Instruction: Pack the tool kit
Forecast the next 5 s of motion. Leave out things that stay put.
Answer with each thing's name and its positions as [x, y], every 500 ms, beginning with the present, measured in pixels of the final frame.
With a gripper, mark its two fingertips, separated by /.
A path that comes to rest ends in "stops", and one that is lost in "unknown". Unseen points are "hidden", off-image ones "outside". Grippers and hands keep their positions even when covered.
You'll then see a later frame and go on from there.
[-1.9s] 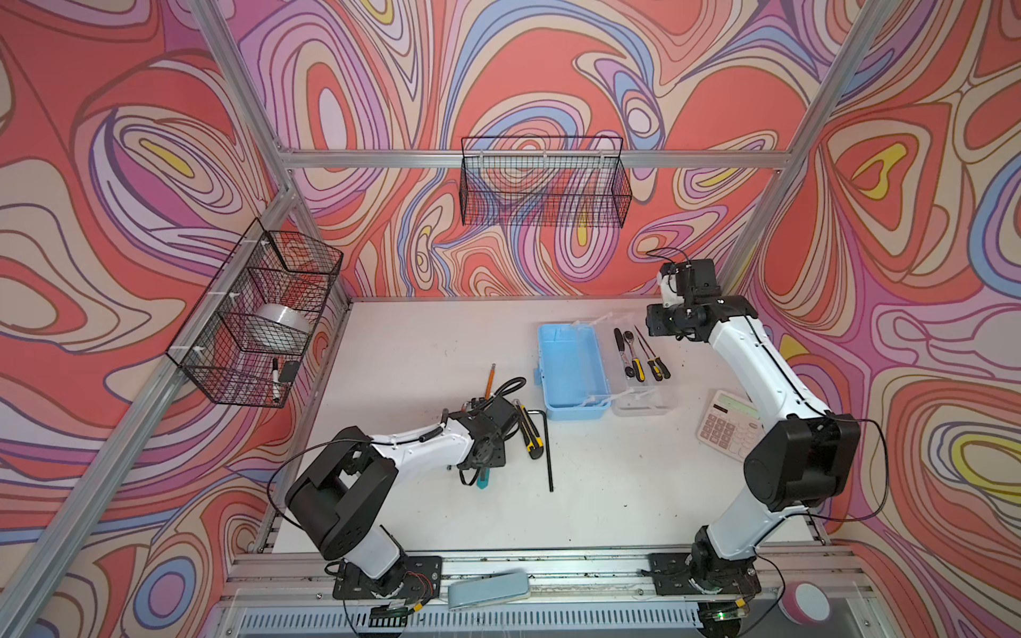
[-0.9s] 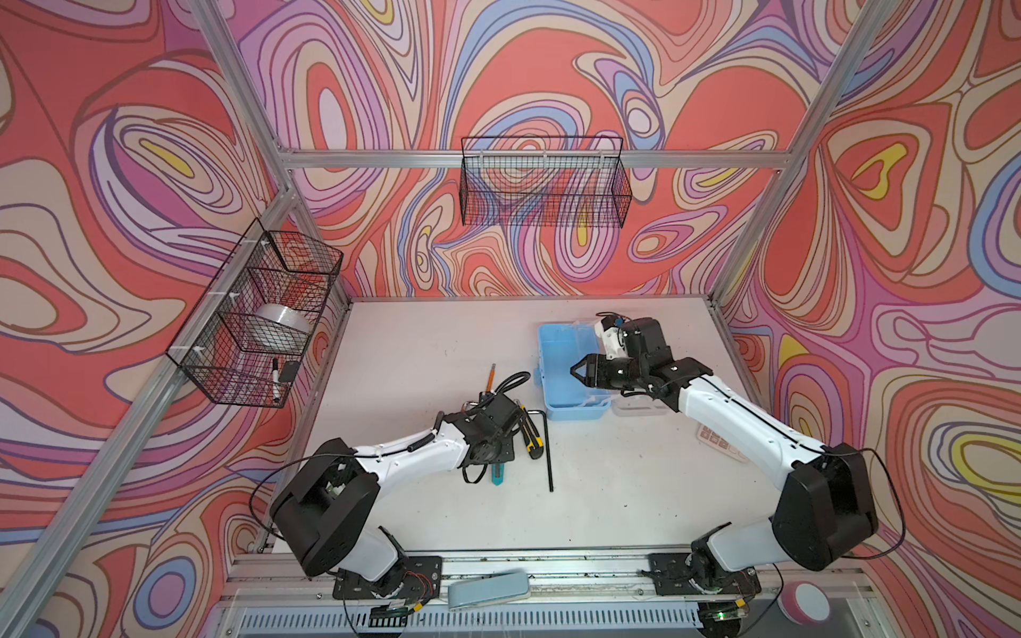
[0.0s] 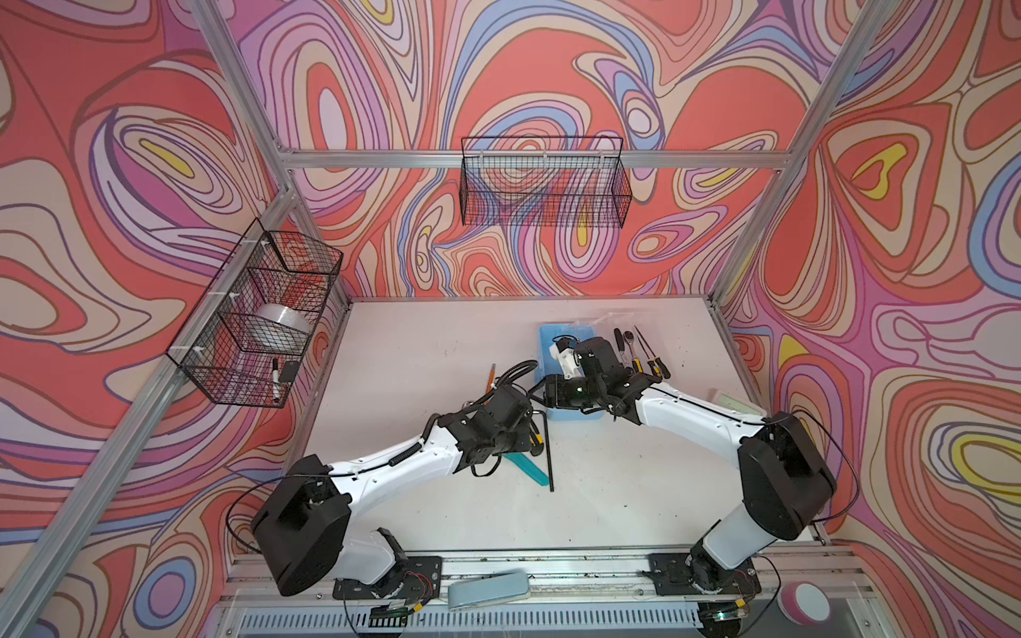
teal utility knife: [522, 464] [522, 464] [523, 465] [524, 465] [523, 461] [534, 429] [586, 368] [602, 362] stops
robot's left gripper: [520, 433]/[526, 433] [493, 439]/[512, 435] [446, 460]/[474, 448] [424, 476]/[456, 456] [421, 478]/[454, 457] [425, 470]/[459, 452] [459, 444]/[494, 434] [492, 434]/[526, 428] [516, 426]/[541, 423] [517, 430]/[540, 427] [513, 430]/[528, 429]
robot's right gripper: [529, 394]/[542, 396] [515, 432]/[531, 429] [509, 455]/[522, 446] [506, 464]/[516, 453] [509, 460]/[516, 453] [514, 422]/[523, 417] [581, 347]/[590, 345] [595, 349]/[604, 347] [594, 348]/[609, 344] [593, 334]/[611, 332] [595, 337]/[613, 335]

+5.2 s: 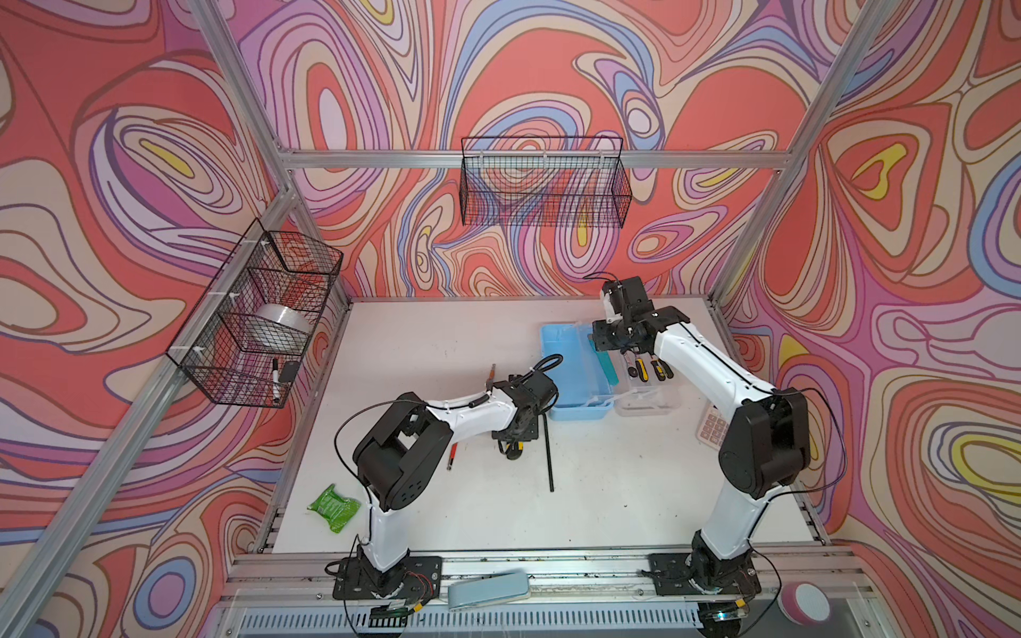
yellow and black utility knife: [514, 432] [506, 440] [510, 435] [519, 425] [529, 416] [545, 404] [565, 388] [594, 364] stops
robot's left gripper: [509, 432]/[521, 432] [500, 438]/[510, 438] [504, 438]/[515, 438] [518, 419]/[529, 419] [530, 413]/[540, 413] [541, 403]/[551, 402] [505, 405]/[537, 400] [477, 430]/[512, 424] [497, 435]/[531, 434] [523, 450]/[552, 450] [530, 447]/[557, 446]
robot's right gripper: [595, 337]/[613, 335] [585, 350]/[600, 350] [567, 365]/[581, 365] [541, 374]/[553, 375] [531, 384]/[543, 384] [531, 385]/[535, 385] [553, 368]/[556, 368] [584, 344]/[587, 343] [591, 345]/[594, 344] [587, 349]/[597, 346] [585, 354]/[600, 350]

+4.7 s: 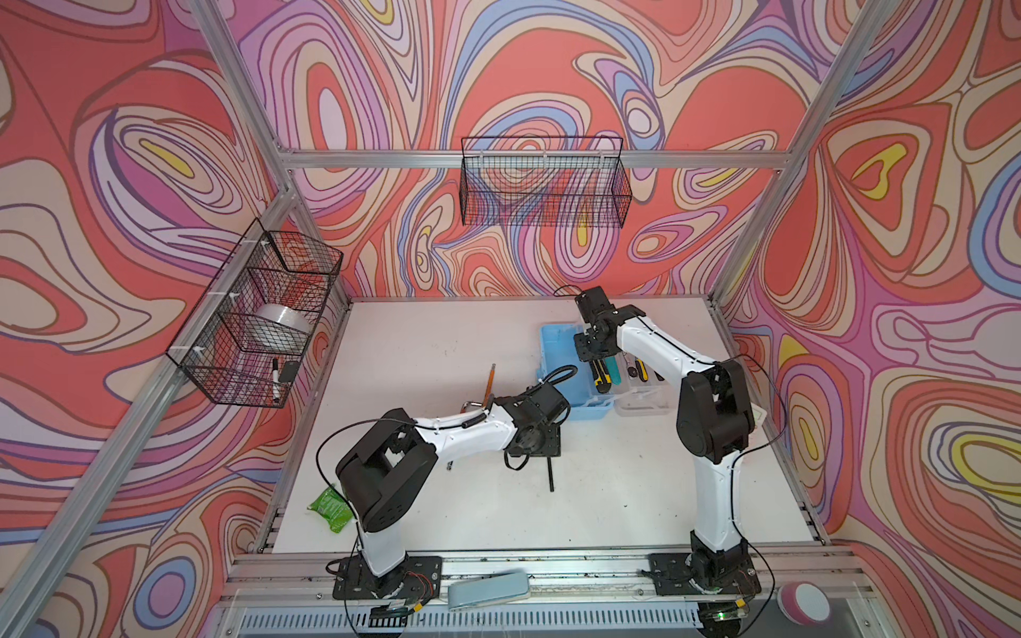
large black hex key: [547, 448] [547, 448] [547, 448] [541, 450] [527, 445] [545, 399] [563, 374] stops
robot's left gripper: [529, 448]/[556, 447] [533, 447]/[556, 446] [541, 447]/[556, 447] [542, 447]/[543, 447] [522, 446]/[523, 446] [544, 388]/[545, 388] [565, 367]/[566, 367] [569, 369]/[570, 369] [568, 375]/[569, 375] [566, 373]/[577, 371] [558, 360]/[581, 355]
robot's right gripper: [585, 352]/[597, 350] [586, 352]/[603, 349] [592, 339]/[610, 337] [607, 335]/[627, 334] [613, 339]/[633, 338] [616, 342]/[636, 341] [622, 347]/[643, 347] [631, 350]/[653, 350] [632, 358]/[654, 358] stops

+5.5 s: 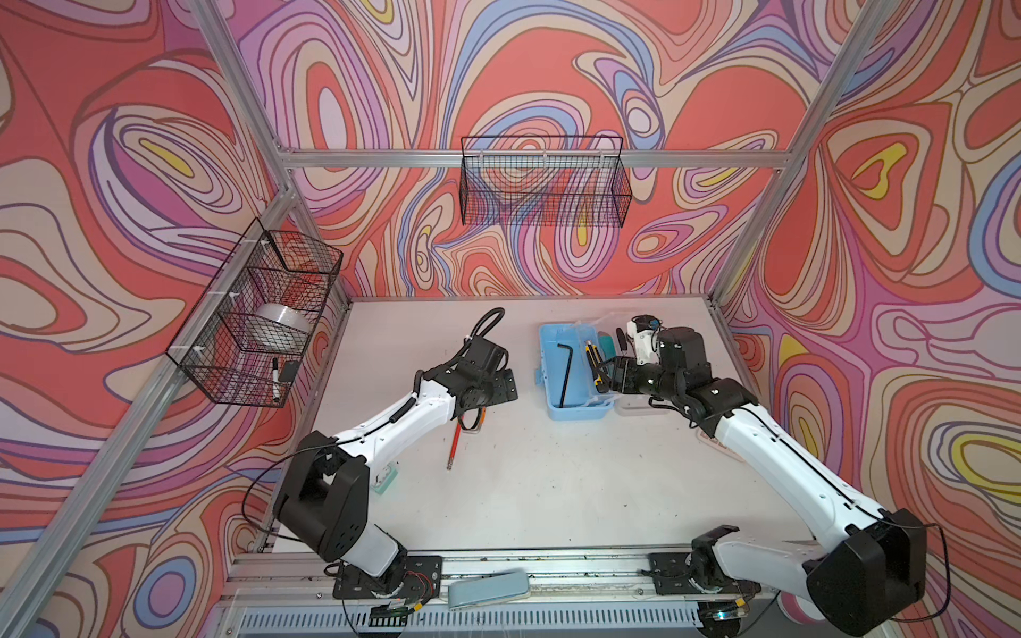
orange hex key: [485, 399] [485, 399] [485, 399] [485, 399] [488, 399] [495, 400] [503, 398] [516, 377] [531, 362] [554, 370] [563, 376]
robot's left gripper: [476, 395]/[512, 387] [422, 431]/[460, 416] [411, 454]/[448, 436] [414, 452]/[451, 436] [417, 452]/[453, 436] [417, 453]/[453, 436] [418, 456]/[454, 440] [419, 455]/[453, 439] [424, 458]/[459, 445] stops
robot's right gripper: [597, 368]/[615, 369] [529, 392]/[548, 391] [491, 397]/[508, 395] [486, 403]/[501, 401] [481, 397]/[495, 396] [494, 394]/[498, 393] [499, 401]/[499, 400] [504, 392]/[505, 392] [536, 352]/[537, 352] [560, 357]/[561, 357] [563, 368]/[565, 368]

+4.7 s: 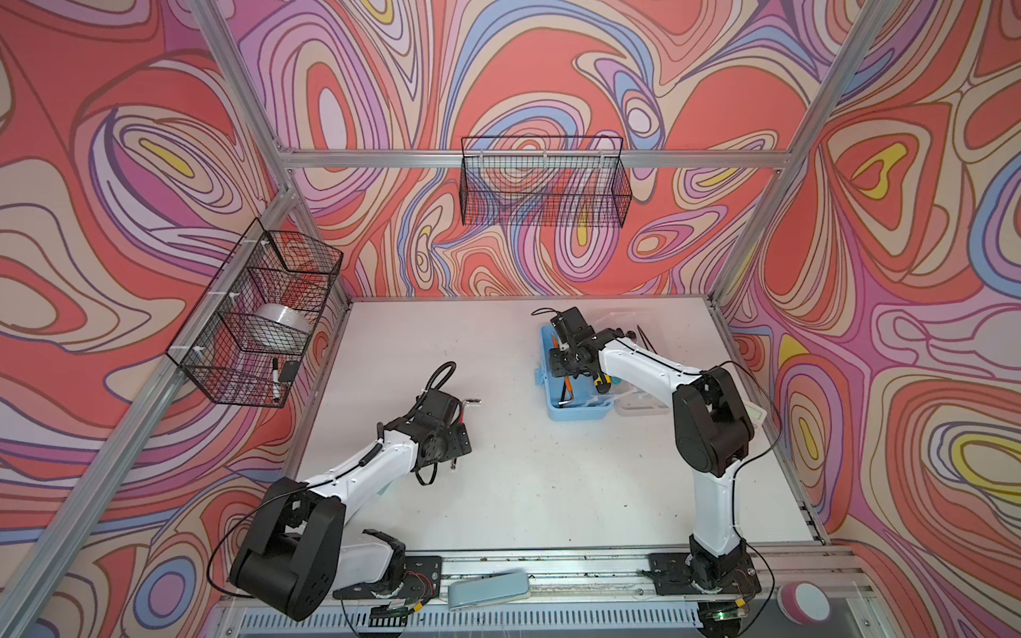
red hex key: [459, 434] [459, 434] [459, 434] [459, 434] [459, 434] [465, 434] [487, 421] [533, 386] [555, 375] stops
robot's left gripper: [426, 455]/[462, 443] [432, 452]/[462, 443] [441, 450]/[465, 443] [447, 446]/[465, 441] [452, 443]/[462, 441] [463, 442]/[464, 442] [484, 429]/[485, 429] [534, 391]/[535, 390] [562, 371]/[563, 370] [561, 377]/[562, 377] [557, 380]/[566, 376]
robot's right gripper: [561, 364]/[562, 364] [557, 368]/[568, 367] [560, 362]/[577, 361] [575, 359]/[597, 359] [602, 357]/[627, 359] [642, 352]/[669, 359] [662, 351]/[689, 361] [676, 355]/[700, 366] [684, 358]/[706, 371] [679, 359]/[700, 372] [674, 359]/[693, 373]

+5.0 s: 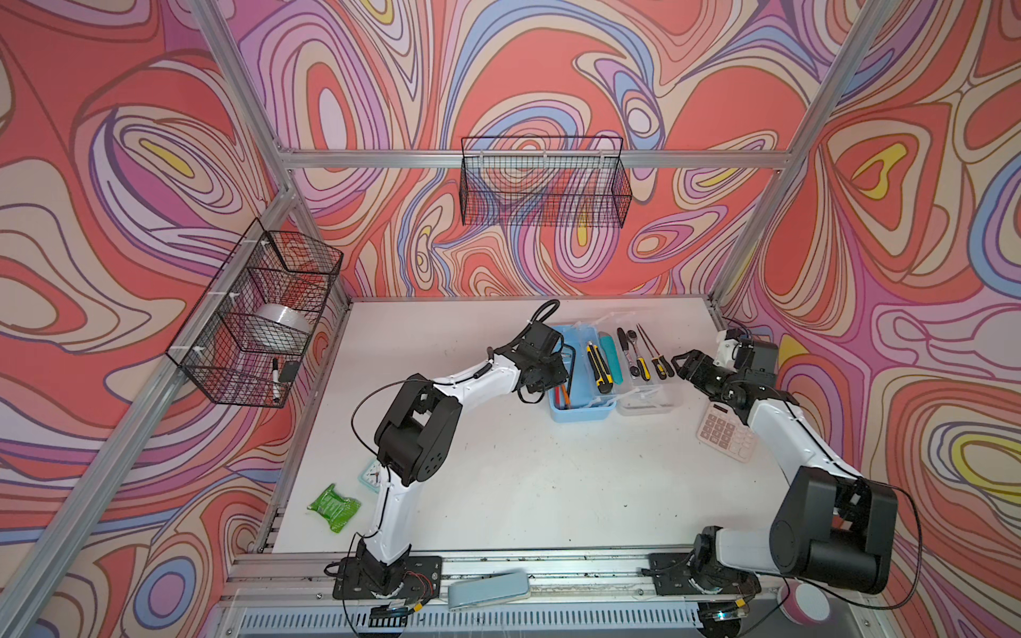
teal utility knife: [611, 359] [611, 359] [611, 359] [611, 359] [610, 359] [603, 359] [595, 364] [591, 367] [587, 364] hidden hidden
yellow and black utility knife: [600, 367] [600, 367] [600, 367] [600, 367] [599, 367] [593, 367] [588, 373] [585, 376] stops
robot's left gripper: [557, 380]/[566, 376] [555, 380]/[573, 373] [541, 386]/[560, 380] [540, 393]/[554, 389] [552, 402]/[561, 401] [555, 405]/[563, 404] [558, 416]/[567, 414] [552, 417]/[567, 414] [555, 371]/[571, 368] [580, 355]/[592, 353] [582, 360]/[592, 359]
robot's right gripper: [674, 359]/[693, 373] [670, 356]/[689, 370] [664, 357]/[681, 370] [657, 357]/[671, 369] [657, 356]/[669, 366] [644, 356]/[659, 364] [631, 365]/[647, 370] [626, 369]/[642, 373] stops

